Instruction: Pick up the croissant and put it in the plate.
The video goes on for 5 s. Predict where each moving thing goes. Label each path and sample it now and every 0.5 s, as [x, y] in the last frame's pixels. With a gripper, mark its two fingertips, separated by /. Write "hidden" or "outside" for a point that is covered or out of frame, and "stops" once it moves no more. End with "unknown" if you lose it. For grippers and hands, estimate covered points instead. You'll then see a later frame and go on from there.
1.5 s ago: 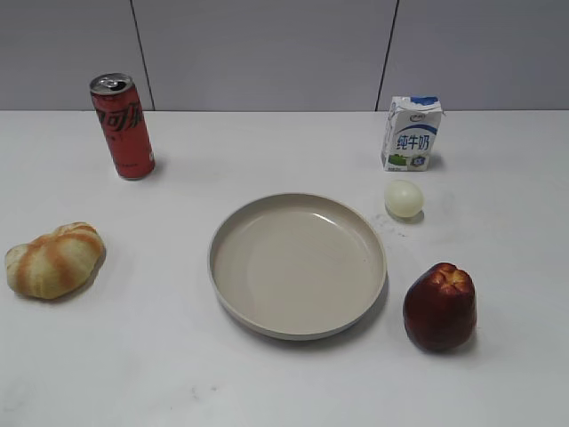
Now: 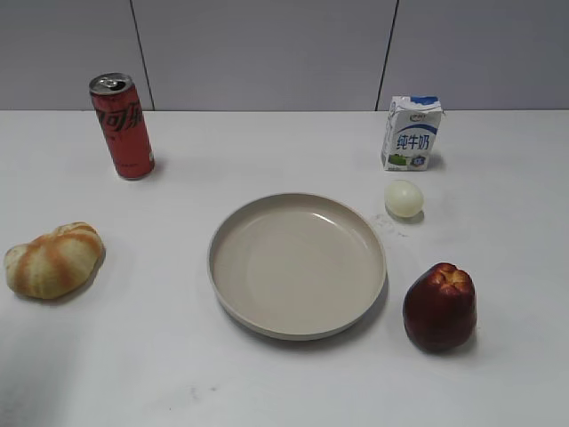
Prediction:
golden striped croissant: [55, 261] [55, 261] [55, 261] [55, 261] [55, 251] [120, 214] [240, 193] [272, 232] [281, 245] stops
robot's left gripper: outside [3, 227]/[39, 246] [58, 243]/[80, 271] [60, 256]/[82, 284] [62, 266]/[73, 278] [106, 202]/[116, 213] [295, 199]/[302, 215] [292, 238]/[304, 279] [297, 217]/[315, 265] [178, 175]/[211, 201] [1, 89]/[51, 99]

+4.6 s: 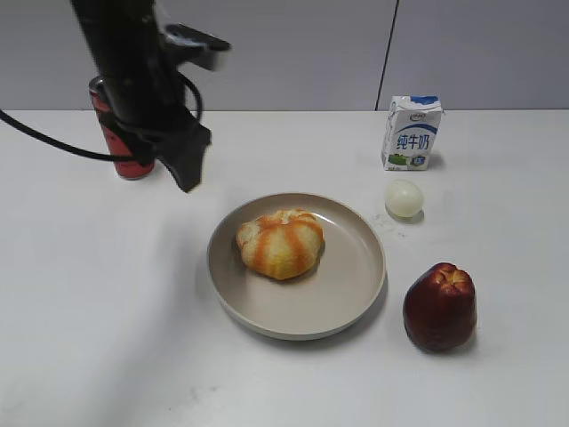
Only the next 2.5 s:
robot's left gripper: [153, 162]/[189, 184] outside/[38, 102] outside outside outside outside

